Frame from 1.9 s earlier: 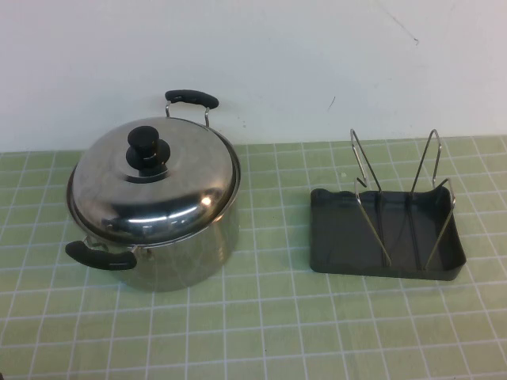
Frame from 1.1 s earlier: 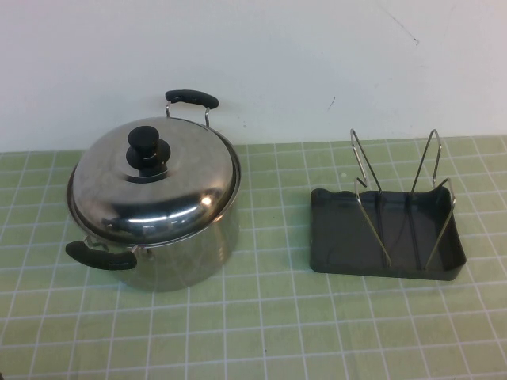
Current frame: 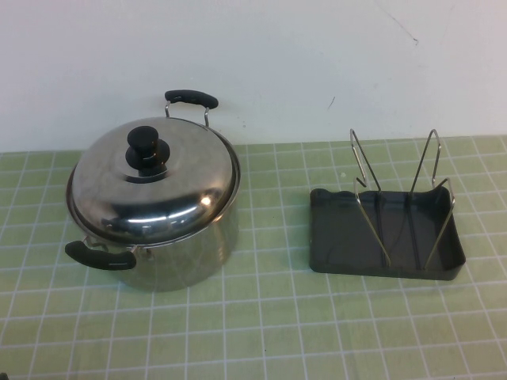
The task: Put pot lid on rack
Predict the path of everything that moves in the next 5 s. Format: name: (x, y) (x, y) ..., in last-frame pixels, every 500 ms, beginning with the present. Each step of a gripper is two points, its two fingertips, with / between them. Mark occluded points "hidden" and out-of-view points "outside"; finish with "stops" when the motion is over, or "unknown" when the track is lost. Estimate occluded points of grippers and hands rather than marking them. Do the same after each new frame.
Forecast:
steel pot lid with black knob: (153, 180) (153, 180) (153, 180) (153, 180) (153, 180) (153, 180) (153, 180) (153, 180) (155, 180) (173, 114) (207, 86)
robot's left gripper: outside outside outside outside outside outside (46, 107)/(94, 114) (136, 109)/(186, 119) (160, 128)/(182, 133) (157, 54)/(181, 61) outside

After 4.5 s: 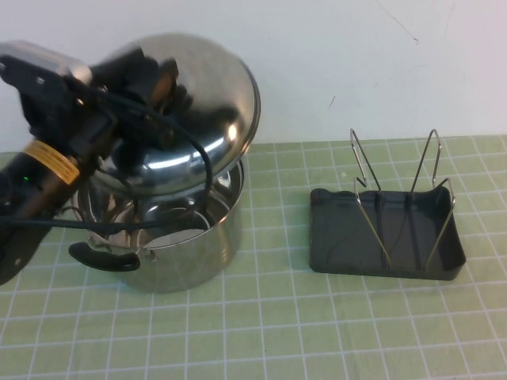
steel pot lid with black knob: (173, 114) (207, 86) (241, 59) (251, 44) (243, 38) (245, 40) (243, 70) (288, 124) (329, 133) (371, 111) (414, 82)
robot's left gripper: (157, 54)/(181, 61) outside outside outside outside outside outside (228, 29)/(245, 28) (286, 71)/(307, 83) (277, 66)/(311, 79) (153, 112)/(159, 114)
robot's right gripper: outside outside outside outside outside outside (498, 90)/(491, 88) (439, 106)/(439, 113) (331, 143)/(339, 137) (332, 139)/(339, 132) (400, 86)/(413, 83)

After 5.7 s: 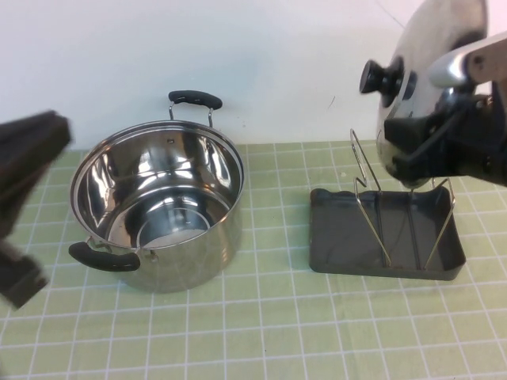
steel pot lid with black knob: (432, 85) (400, 139) (382, 163) stops
wire lid rack with black tray: (387, 220) (385, 220) (369, 213) stops
robot's left gripper: (66, 120)/(67, 121) outside (17, 178)/(17, 178) (18, 179)/(18, 179) (8, 172)/(9, 173) outside outside outside outside outside (24, 318)/(24, 318)
robot's right gripper: (400, 125)/(414, 119) (373, 175)/(385, 169) (360, 200)/(370, 193) (354, 191)/(395, 163) (422, 92)/(480, 60) outside outside outside outside outside outside

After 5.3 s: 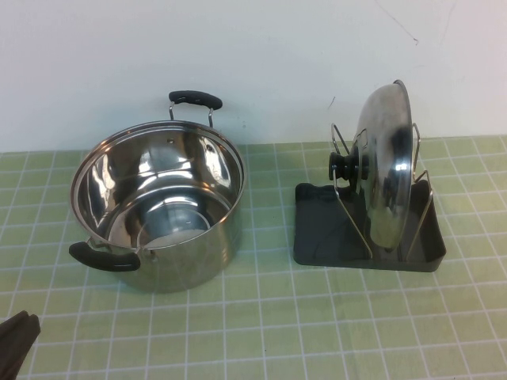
robot's left gripper: (29, 321)/(29, 321) (7, 332)/(7, 332) outside outside outside stops

